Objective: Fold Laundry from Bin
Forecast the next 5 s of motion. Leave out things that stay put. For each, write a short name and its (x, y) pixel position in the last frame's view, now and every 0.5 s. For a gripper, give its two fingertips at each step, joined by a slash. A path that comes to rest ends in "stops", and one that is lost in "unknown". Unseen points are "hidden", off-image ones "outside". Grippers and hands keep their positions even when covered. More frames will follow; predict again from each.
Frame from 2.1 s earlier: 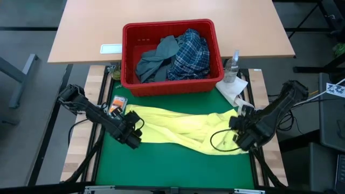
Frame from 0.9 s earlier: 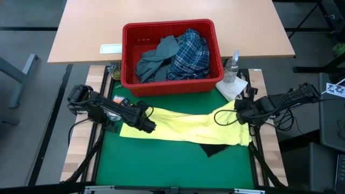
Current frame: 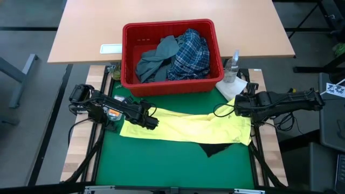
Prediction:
left gripper: (127, 101)/(130, 105) (147, 106)/(144, 114) (169, 113)/(167, 122) (173, 117)/(171, 126) (175, 119)/(173, 127) (176, 119)/(174, 127) (183, 118)/(181, 127) (193, 117)/(193, 126) (203, 116)/(204, 125) (215, 117)/(214, 125) (217, 120)/(216, 127)
right gripper: (237, 98)/(240, 95) (236, 101)/(241, 97) (235, 105)/(240, 99) (233, 110)/(239, 104) (233, 116)/(238, 110) (232, 124)/(238, 119) (231, 128)/(238, 123) (232, 131)/(238, 125) stops

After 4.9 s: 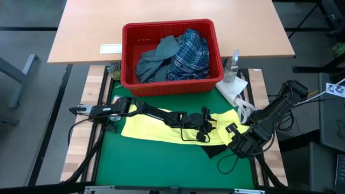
yellow shorts with black pocket: (190, 128) (190, 128) (190, 128) (190, 128) (190, 128) (190, 128) (190, 128) (190, 128) (189, 128) (187, 129) (183, 131)
left gripper: (217, 121)/(216, 128) (218, 120)/(217, 127) (218, 121)/(217, 128) (219, 122)/(217, 129) (218, 123)/(216, 129) (218, 124)/(216, 127) (217, 124)/(216, 126) (212, 135)/(210, 136) (207, 137)/(206, 139) (201, 139)/(200, 141) (194, 141)/(193, 143)

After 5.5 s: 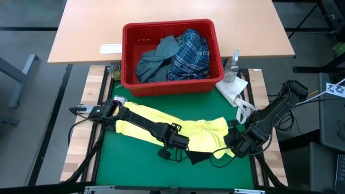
left gripper: (187, 144)/(186, 146) (187, 144)/(186, 146) (183, 142)/(181, 147) (192, 137)/(190, 143) (201, 133)/(198, 140) (201, 130)/(196, 136) (200, 129)/(194, 134) (199, 130)/(193, 135) (197, 132)/(192, 136) (195, 133)/(190, 137) (194, 135)/(189, 137)
right gripper: (230, 133)/(236, 128) (232, 133)/(237, 129) (233, 134)/(239, 129) (233, 135)/(238, 130) (232, 135)/(238, 131) (232, 135)/(238, 131) (232, 135)/(238, 131) (231, 136)/(236, 133) (231, 138)/(234, 134) (230, 139)/(234, 136) (229, 141)/(233, 137)

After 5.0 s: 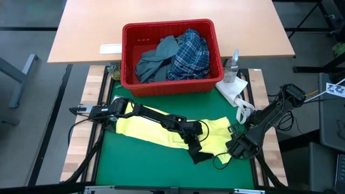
left gripper: (194, 135)/(189, 137) (194, 135)/(189, 137) (194, 135)/(189, 137) (194, 135)/(189, 137) (194, 135)/(189, 137) (194, 135)/(189, 137) (194, 135)/(189, 137) (194, 135)/(189, 138) (195, 135)/(189, 138) (196, 126)/(190, 131) (197, 118)/(191, 123)
right gripper: (229, 141)/(233, 137) (232, 144)/(238, 139) (232, 148)/(238, 142) (230, 148)/(236, 143) (229, 148)/(234, 143) (230, 147)/(233, 143) (234, 142)/(236, 140) (237, 139)/(239, 137) stops

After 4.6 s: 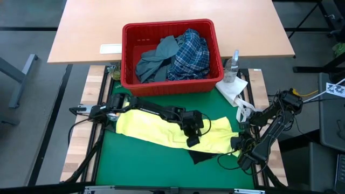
left gripper: (196, 124)/(190, 129) (197, 116)/(191, 122) (195, 121)/(190, 127) (197, 125)/(194, 131) (197, 125)/(194, 132) (198, 123)/(196, 130) (199, 124)/(198, 132) (201, 126)/(200, 133) (202, 126)/(200, 131) stops

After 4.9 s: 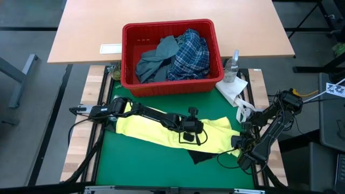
left gripper: (200, 128)/(199, 130) (200, 128)/(199, 130) (200, 128)/(200, 131) (201, 131)/(200, 134) (202, 134)/(201, 137) (199, 134)/(197, 138) (190, 129)/(188, 134) (181, 123)/(179, 130) (162, 122)/(160, 129) (138, 122)/(135, 129) (130, 119)/(126, 126)
right gripper: (239, 137)/(241, 135) (240, 137)/(243, 134) (240, 138)/(245, 134) (237, 141)/(242, 137) (234, 145)/(239, 139) (232, 147)/(238, 142) (233, 148)/(240, 143) (234, 148)/(241, 144) (231, 146)/(238, 143) (224, 142)/(232, 138) (220, 137)/(228, 133)

